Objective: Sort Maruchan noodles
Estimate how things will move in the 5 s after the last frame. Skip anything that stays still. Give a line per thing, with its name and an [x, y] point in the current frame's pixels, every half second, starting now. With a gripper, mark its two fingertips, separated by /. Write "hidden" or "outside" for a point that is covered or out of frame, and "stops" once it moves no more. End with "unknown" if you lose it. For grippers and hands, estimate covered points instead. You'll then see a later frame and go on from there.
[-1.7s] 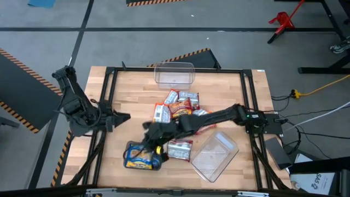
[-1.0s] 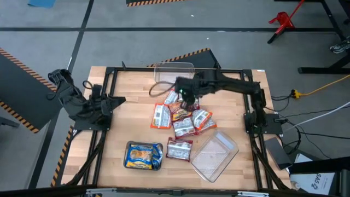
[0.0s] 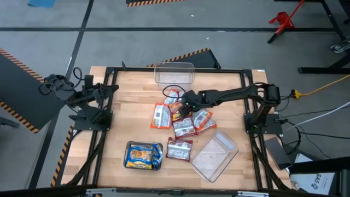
red and yellow noodle packet: [179, 110] [177, 109] [176, 108] [180, 116] [194, 137] [208, 158] [210, 157] stops
robot's right gripper: [182, 111]/[191, 106] [180, 115]/[186, 112] [179, 112]/[179, 111] [193, 119]/[193, 119] [214, 154]/[214, 153] [217, 158]/[217, 158] [216, 157]/[219, 153] [205, 134]/[210, 129] [186, 124]/[192, 115] [183, 128]/[188, 119] [185, 126]/[186, 125]

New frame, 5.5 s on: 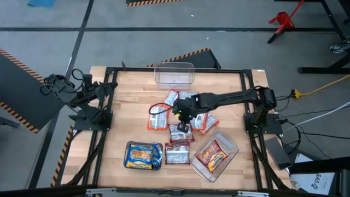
dark red noodle packet: [181, 132] [182, 131] [184, 127] [184, 124] [186, 126] [206, 150] [211, 157] [211, 159] [211, 160] [211, 161] [215, 152]
robot's right gripper: [179, 120]/[179, 120] [180, 136]/[180, 126] [183, 132]/[185, 122] [182, 127]/[182, 127] [186, 122]/[186, 122] [202, 148]/[202, 148] [215, 155]/[215, 155] [213, 164]/[212, 162] [214, 166]/[211, 159] [215, 162]/[215, 161] [219, 152]/[218, 150]

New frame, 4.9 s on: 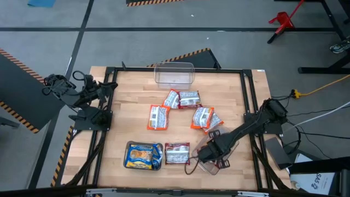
dark red noodle packet: [177, 153] [177, 153] [177, 153] [177, 153] [177, 153] [177, 153] [178, 146] [178, 142] [177, 145] [177, 145] [176, 140]
robot's left gripper: [117, 83]/[118, 84] [117, 84]/[118, 85] [119, 87]/[120, 89] stops
robot's right gripper: [219, 152]/[218, 151] [204, 146]/[204, 142] [180, 142]/[181, 132] [174, 150]/[174, 139] [177, 169]/[176, 157] [176, 166]/[176, 155] [176, 155]/[177, 145] [178, 150]/[178, 146] [175, 150]/[175, 150] [179, 158]/[179, 154] [184, 155]/[186, 143]

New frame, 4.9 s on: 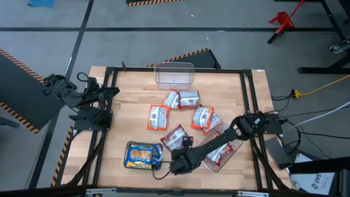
orange noodle packet: [202, 118] [202, 118] [202, 118] [202, 118] [202, 118] [200, 118] [197, 119] [194, 120] [191, 120] [187, 117] [183, 98]
robot's left gripper: [119, 89]/[120, 91] [119, 88]/[120, 90] [119, 89]/[120, 89] [120, 91]/[121, 91] [120, 91]/[121, 92] [120, 91]/[121, 92] [119, 88]/[120, 89] [118, 85]/[119, 86] [117, 82]/[118, 83] stops
robot's right gripper: [184, 156]/[185, 144] [180, 156]/[181, 146] [186, 140]/[191, 129] [197, 131]/[203, 120] [203, 118]/[211, 112] [205, 111]/[214, 109] [200, 112]/[208, 112] [199, 113]/[207, 112] [194, 117]/[200, 116] [191, 115]/[191, 115] [181, 92]/[181, 92]

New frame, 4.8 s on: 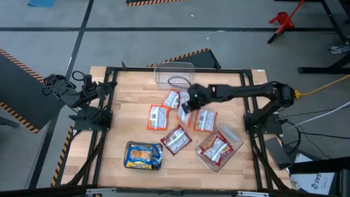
orange noodle packet: [185, 114] [179, 73] [180, 71] [181, 77] [182, 80] stops
robot's right gripper: [185, 107]/[185, 107] [180, 65]/[180, 65] [175, 67]/[176, 67] [179, 70]/[185, 68] [185, 79]/[189, 73] [190, 100]/[192, 93] [190, 109]/[191, 101] [189, 107]/[193, 94] [190, 107]/[193, 95] [193, 104]/[194, 100] [193, 103]/[193, 103]

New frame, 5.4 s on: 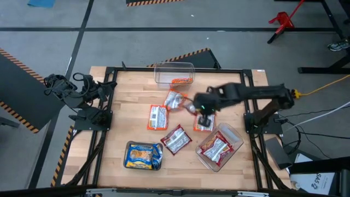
dark red noodle packet: [218, 150] [218, 150] [218, 150] [218, 150] [218, 150] [218, 150] [218, 150] [218, 150] [218, 150] [218, 150] [225, 151]
dark red noodle packet: [176, 140] [176, 140] [176, 140] [176, 140] [176, 140] [176, 144] [176, 143] [191, 143] [207, 144] [216, 150] [220, 153]
dark red noodle packet: [195, 107] [211, 139] [216, 141] [217, 142] [217, 142] [217, 142] [217, 142] [217, 142] [217, 142] [218, 142] [226, 144]
clear plastic container: [219, 147] [219, 147] [219, 147] [219, 147] [219, 147] [219, 147] [219, 147] [219, 147] [219, 147] [219, 147] [227, 149]
robot's right gripper: [200, 111]/[200, 111] [216, 138]/[216, 138] [222, 144]/[222, 144] [199, 130]/[200, 125] [179, 133]/[185, 122] [176, 143]/[182, 134] [179, 137]/[179, 137] [181, 126]/[181, 126] [208, 128]/[208, 128] [217, 143]/[217, 143] [218, 145]/[221, 141]

